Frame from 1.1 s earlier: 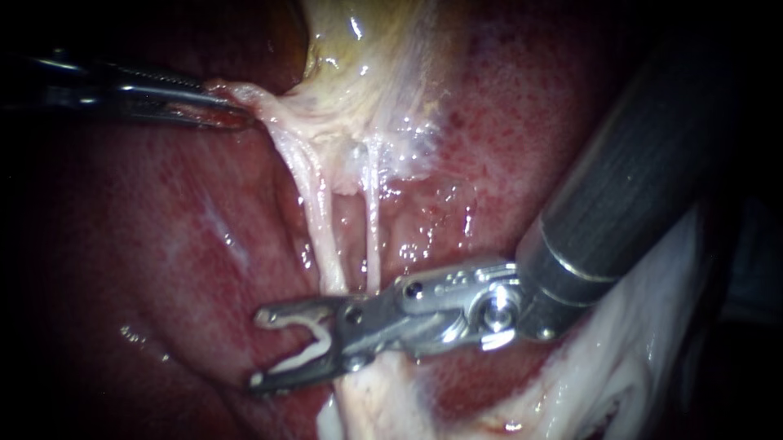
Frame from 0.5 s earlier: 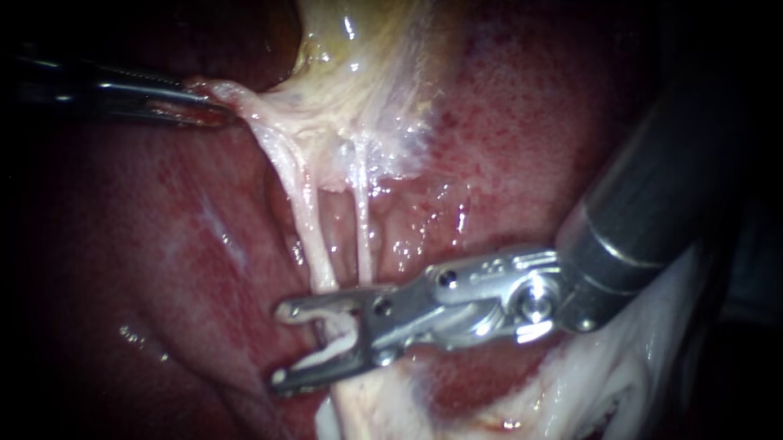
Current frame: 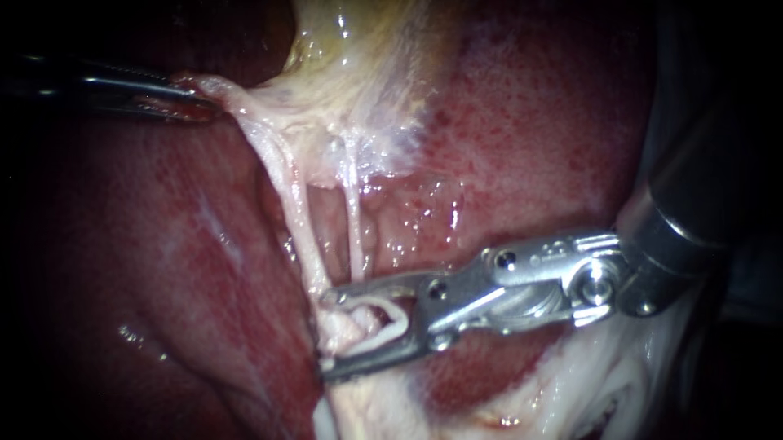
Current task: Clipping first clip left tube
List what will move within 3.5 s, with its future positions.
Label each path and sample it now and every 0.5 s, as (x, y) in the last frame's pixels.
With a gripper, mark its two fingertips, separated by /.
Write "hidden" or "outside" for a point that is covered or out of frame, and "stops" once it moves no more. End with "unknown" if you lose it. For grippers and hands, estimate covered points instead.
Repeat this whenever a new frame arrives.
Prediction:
white surgical clip: (369, 326) (379, 307) (380, 300) (358, 311) (324, 331) (302, 344) (291, 347) (286, 342)
thick pale tissue tube: (298, 222) (298, 222) (298, 222) (298, 224) (296, 226) (290, 232) stops
right gripper: (324, 298)/(322, 372) (334, 283)/(332, 351) (340, 277)/(337, 340) (316, 289)/(314, 350) (276, 309)/(277, 371) (254, 321)/(254, 385) (244, 330)/(243, 379) (241, 337)/(239, 359)

